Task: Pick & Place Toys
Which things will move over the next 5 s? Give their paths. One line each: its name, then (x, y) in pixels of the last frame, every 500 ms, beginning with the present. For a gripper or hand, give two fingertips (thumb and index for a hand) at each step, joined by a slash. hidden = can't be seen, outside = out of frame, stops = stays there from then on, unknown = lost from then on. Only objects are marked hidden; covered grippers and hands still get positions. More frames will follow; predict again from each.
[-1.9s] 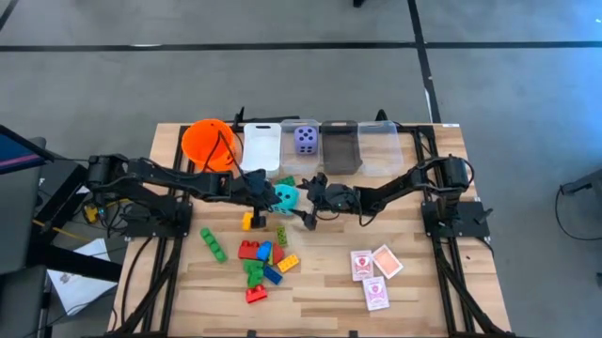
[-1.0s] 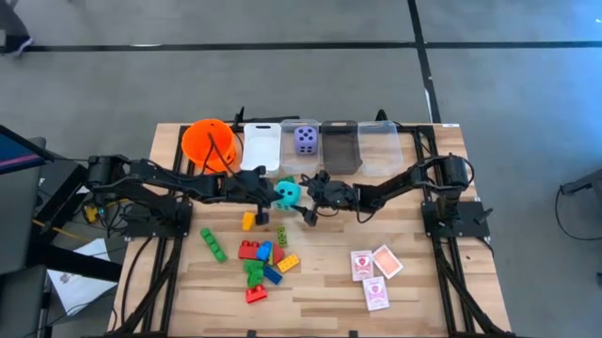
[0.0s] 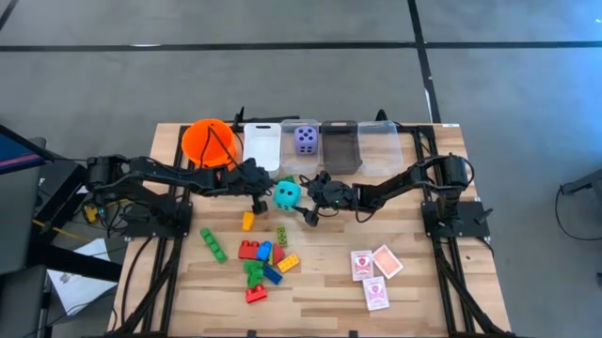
teal die: (287, 195) (288, 197) (288, 198) (288, 198) (289, 199) (290, 199) (290, 198) (290, 194) (299, 164) (306, 143) (304, 144)
robot's left gripper: (273, 187)/(273, 187) (278, 189)/(278, 189) (282, 193)/(282, 193) (272, 193)/(272, 193) (276, 201)/(276, 201) (276, 202)/(276, 202) (276, 202)/(276, 202) (276, 202)/(276, 202) (269, 187)/(269, 187) (261, 182)/(261, 182) (262, 184)/(262, 184)
robot's right gripper: (293, 206)/(301, 185) (293, 209)/(300, 188) (293, 210)/(300, 189) (293, 209)/(300, 189) (291, 209)/(298, 189) (292, 207)/(300, 187) (294, 208)/(301, 187) (294, 205)/(301, 187) (292, 180)/(302, 162) (308, 156)/(318, 139) (304, 157)/(315, 137)

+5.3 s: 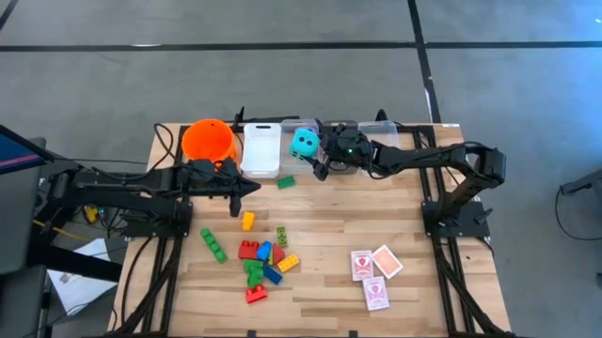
teal die: (304, 144) (304, 144) (305, 151) (305, 151) (305, 151) (299, 152) (293, 153) stops
human hand: outside outside outside outside outside outside outside outside (559, 76)/(556, 85) (528, 132)/(528, 139) outside
robot's left gripper: (261, 186)/(261, 187) (261, 187)/(261, 187) (261, 186)/(261, 187) (261, 190)/(261, 190) (261, 190)/(261, 190) (261, 190)/(261, 190) (261, 191)/(261, 191) (265, 182)/(265, 182) (280, 156)/(280, 156) (292, 159)/(292, 159) (283, 196)/(283, 196)
robot's right gripper: (304, 157)/(315, 137) (304, 157)/(315, 136) (304, 159)/(314, 137) (307, 162)/(318, 143) (304, 161)/(315, 141) (300, 174)/(308, 153) (286, 179)/(292, 159) (290, 193)/(295, 169) (294, 216)/(301, 191) (295, 226)/(301, 201) (299, 242)/(303, 217)

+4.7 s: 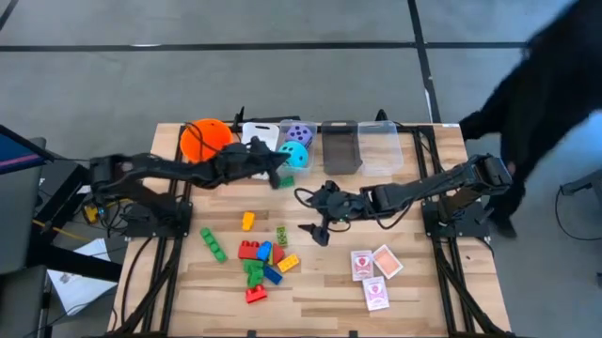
long green brick: (214, 245) (214, 245) (214, 245) (214, 245) (214, 245) (214, 245) (214, 245) (214, 245) hidden hidden (228, 256)
robot's left gripper: (291, 157)/(291, 157) (281, 216)/(281, 216) (284, 221)/(284, 223) (294, 219)/(293, 233) (261, 218)/(264, 233) (218, 240)/(218, 250) (205, 244)/(202, 254) (213, 232)/(205, 250) (216, 236)/(209, 253) (219, 240)/(213, 257) (227, 248)/(226, 256)
robot's right gripper: (299, 227)/(306, 203) (299, 252)/(303, 226) (298, 232)/(307, 209) (317, 213)/(330, 192) (317, 215)/(330, 194) (316, 215)/(329, 194) (315, 214)/(328, 193) (315, 206)/(329, 186) stops

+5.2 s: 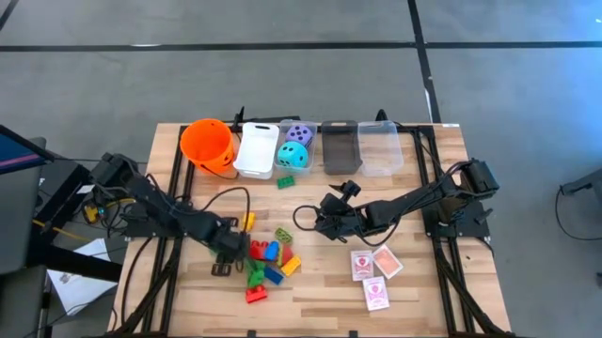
long green brick: (228, 256) (242, 210) (257, 165) (263, 141) (256, 147) stops
robot's left gripper: (236, 250)/(234, 257) (276, 231)/(275, 239) (292, 154)/(296, 162) (259, 125)/(265, 130) (260, 132)/(271, 142) (284, 173)/(288, 184) (255, 214)/(262, 224) (239, 212)/(252, 222) (241, 212)/(258, 219) (244, 219)/(259, 226) (244, 216)/(259, 223)
robot's right gripper: (315, 205)/(330, 186) (321, 200)/(338, 182) (335, 195)/(354, 176) (335, 195)/(352, 176) stops

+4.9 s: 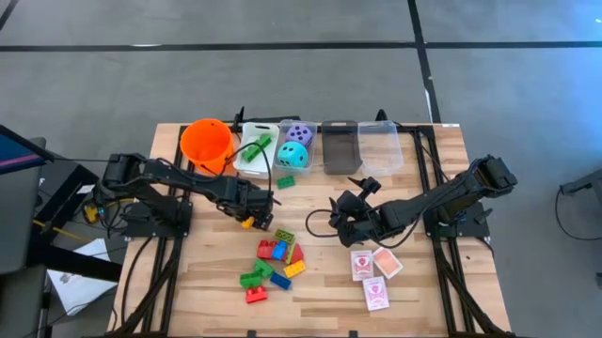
small yellow brick: (248, 220) (248, 220) (248, 220) (248, 220) (248, 220) hidden hidden hidden (246, 218) (251, 216) (264, 209)
human hand: outside outside outside (589, 45)/(575, 44) (551, 2)/(536, 1) outside outside outside outside outside outside
robot's right gripper: (331, 197)/(348, 178) (330, 197)/(347, 178) (327, 200)/(344, 181) (321, 200)/(337, 180) (318, 199)/(335, 178) (319, 200)/(334, 179) (312, 198)/(326, 175) (307, 194)/(321, 171) (305, 194)/(318, 171) stops

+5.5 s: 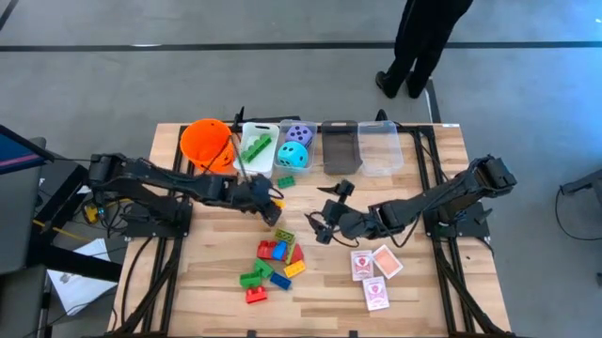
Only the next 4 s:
small yellow brick: (277, 203) (272, 179) (263, 153) (264, 142) (270, 144) stops
robot's left gripper: (274, 202)/(279, 207) (270, 173)/(275, 178) (261, 150)/(267, 154) (254, 135)/(262, 139) (260, 138)/(270, 144) (288, 200)/(288, 212) (283, 235)/(283, 248) (289, 248)/(292, 261) (266, 233)/(276, 242)
robot's right gripper: (306, 214)/(317, 189) (305, 219)/(317, 194) (305, 214)/(317, 190) (306, 212)/(318, 188) (306, 212)/(318, 188) (308, 212)/(319, 188) (307, 211)/(319, 187) (312, 212)/(322, 188) (318, 212)/(327, 188)

